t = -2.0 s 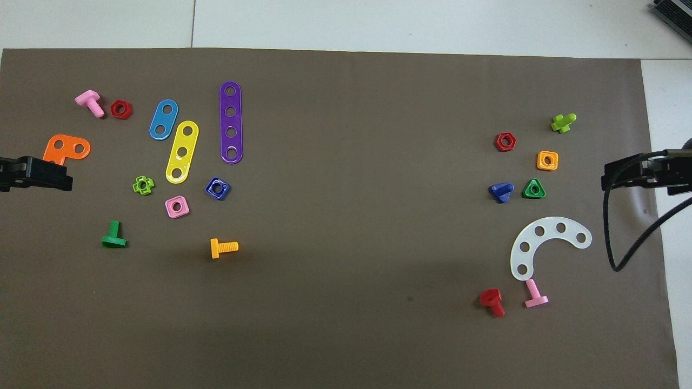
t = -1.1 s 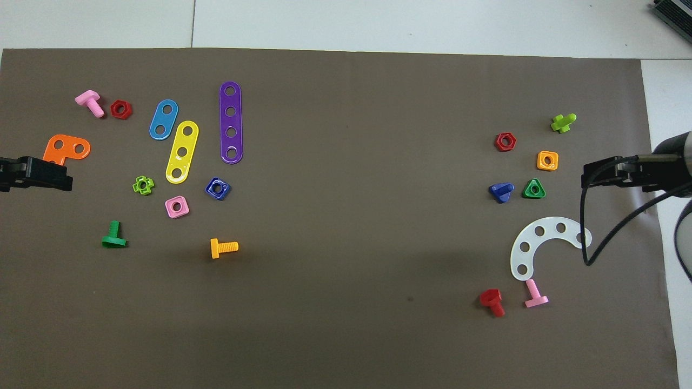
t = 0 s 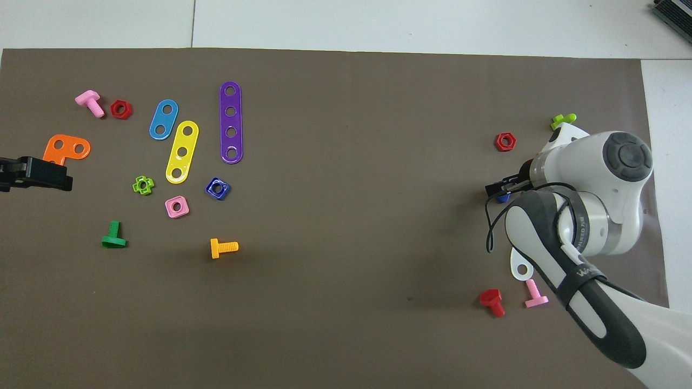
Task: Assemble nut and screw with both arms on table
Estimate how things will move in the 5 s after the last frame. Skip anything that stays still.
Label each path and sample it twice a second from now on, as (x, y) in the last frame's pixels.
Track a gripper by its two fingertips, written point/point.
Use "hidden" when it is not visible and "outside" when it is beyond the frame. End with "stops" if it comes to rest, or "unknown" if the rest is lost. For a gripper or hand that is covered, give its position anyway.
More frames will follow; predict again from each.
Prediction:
blue screw with triangular head: (501, 192) (501, 192) (501, 192) (501, 189) (467, 172) (396, 176) hidden hidden (338, 201) stops
robot's right gripper: (527, 177)/(492, 189) (516, 184)/(498, 190) (512, 186)/(498, 191) (508, 186)/(501, 188) (487, 162)/(479, 163) (391, 175)/(382, 175) (351, 195)/(343, 194) (347, 201)/(330, 199) (402, 170)/(362, 160) (514, 151)/(467, 141) (610, 181)/(558, 172)

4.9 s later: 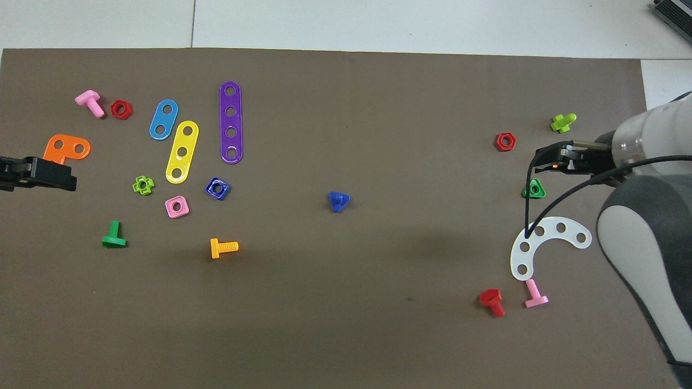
robot's left gripper: (68, 183)/(9, 183) (118, 172)/(65, 168) (203, 154)/(163, 146) (220, 161)/(189, 149) (225, 177)/(197, 162) (236, 186)/(210, 169) (234, 196)/(210, 178) (231, 200)/(210, 184) (229, 202)/(212, 187) (227, 200)/(214, 189) (228, 193)/(213, 183)
robot's right gripper: (592, 178)/(540, 168) (652, 182)/(594, 177) (651, 178)/(592, 174) (654, 178)/(595, 174) (658, 180)/(599, 175) (661, 184)/(600, 180) stops

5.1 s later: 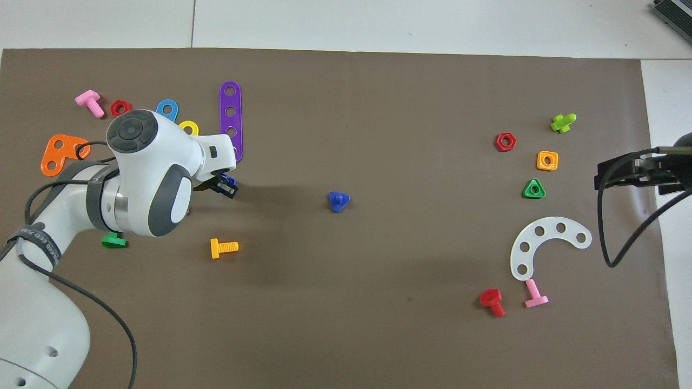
blue square nut: (226, 184) (257, 176) (303, 181) (337, 189) (349, 192) stops
robot's left gripper: (230, 189)/(215, 180) (262, 178)/(244, 172) (307, 182)/(287, 180) (337, 193)/(317, 192) (349, 196)/(329, 195) stops

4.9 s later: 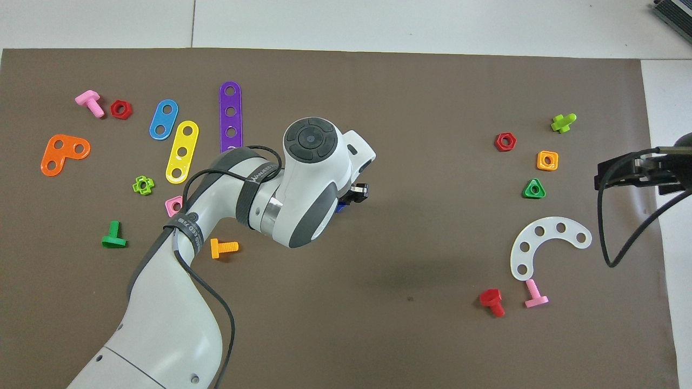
robot's left gripper: (347, 198)/(328, 197) (350, 197)/(326, 196) (351, 197)/(325, 195) (351, 199)/(330, 198) (350, 198)/(331, 197) (350, 197)/(331, 196) (348, 203)/(330, 202) (357, 203)/(320, 200) (356, 187)/(317, 185) (267, 144)/(222, 145) (162, 151)/(109, 151)

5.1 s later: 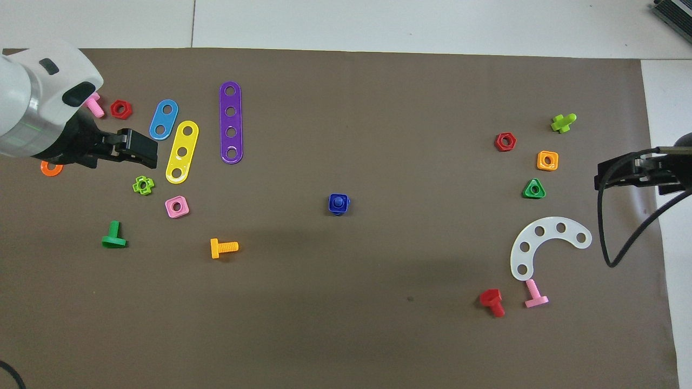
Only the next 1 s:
robot's left gripper: (151, 160)/(95, 160) (143, 173)/(85, 173) (135, 182)/(74, 184)
robot's right gripper: (661, 187)/(600, 183) (660, 184)/(600, 180) (647, 166)/(587, 164)

